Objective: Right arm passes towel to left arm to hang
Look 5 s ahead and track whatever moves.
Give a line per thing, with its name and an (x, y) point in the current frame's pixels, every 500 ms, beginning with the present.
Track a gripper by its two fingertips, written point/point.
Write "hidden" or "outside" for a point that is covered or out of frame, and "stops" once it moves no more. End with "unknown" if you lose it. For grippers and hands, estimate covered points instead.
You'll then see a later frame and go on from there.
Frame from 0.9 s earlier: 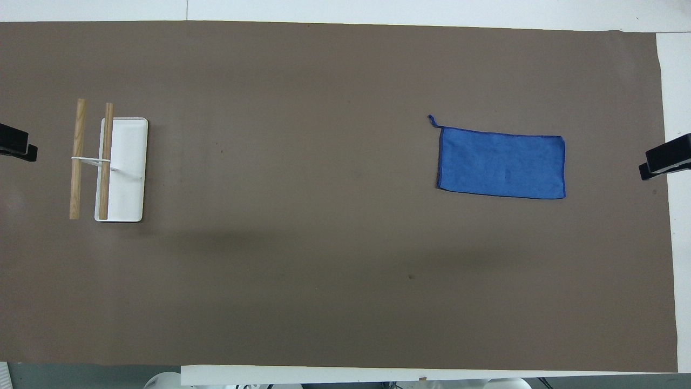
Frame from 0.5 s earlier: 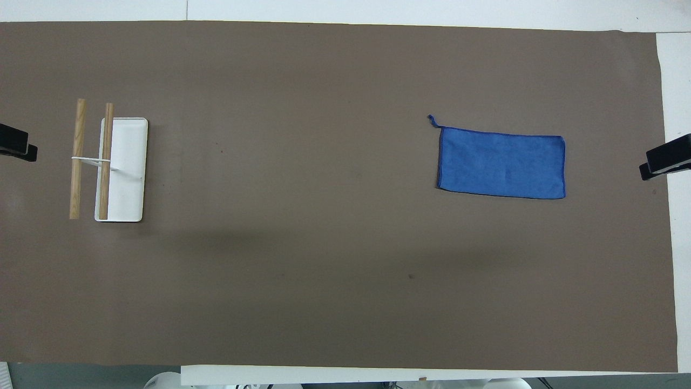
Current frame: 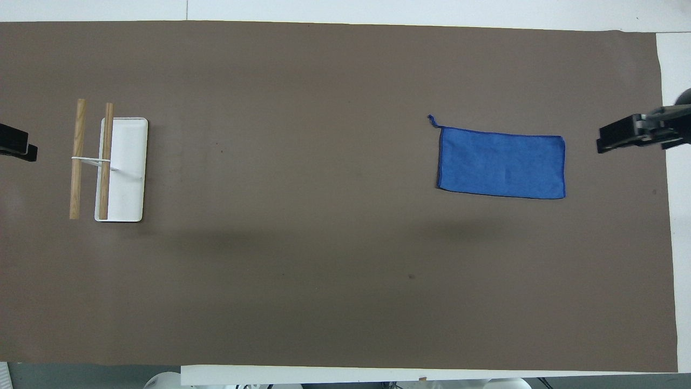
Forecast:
blue towel: (501, 163) (501, 163) (501, 163) (501, 163) (501, 163) (502, 163) (494, 160) (432, 157) (339, 178) (309, 189) (300, 192)
left gripper: outside outside outside outside outside outside outside (50, 190)/(49, 172) (166, 191)/(178, 153) (227, 202)/(246, 163) (252, 194)/(262, 180)
right gripper: (661, 123)/(663, 147) (568, 143)/(569, 169) (509, 158)/(509, 184) (510, 161)/(510, 181) (511, 167)/(511, 177) (515, 166)/(515, 172) (512, 157)/(512, 163) (449, 145)/(448, 151) (356, 155)/(356, 161) (319, 163)/(321, 168) (306, 168)/(309, 173)

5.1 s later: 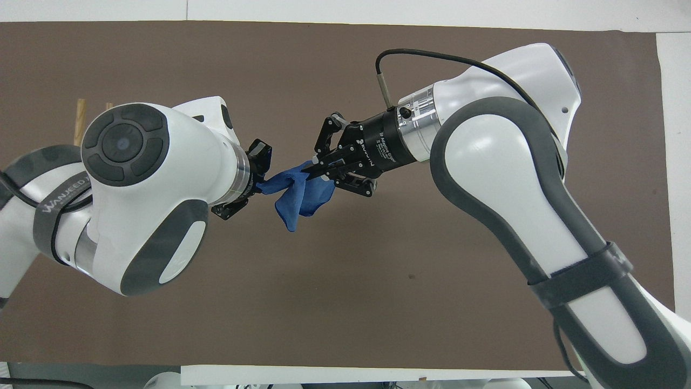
blue towel: (299, 192) (297, 193) (280, 206) (283, 183) (175, 158) (105, 134) (93, 140) (94, 151) (99, 154) (105, 153) (105, 153)
left gripper: (255, 191)/(261, 184) (258, 190)/(261, 186) (256, 191)/(259, 187) (234, 182)/(237, 177) (134, 144)/(137, 138) (29, 117)/(32, 112) (9, 147)/(13, 141) (16, 175)/(20, 171) (9, 172)/(22, 167) (4, 160)/(29, 156) outside
right gripper: (306, 169)/(308, 174) (305, 168)/(308, 174) (303, 151)/(321, 179) (402, 124)/(422, 158) (524, 120)/(533, 147) outside outside outside outside outside outside

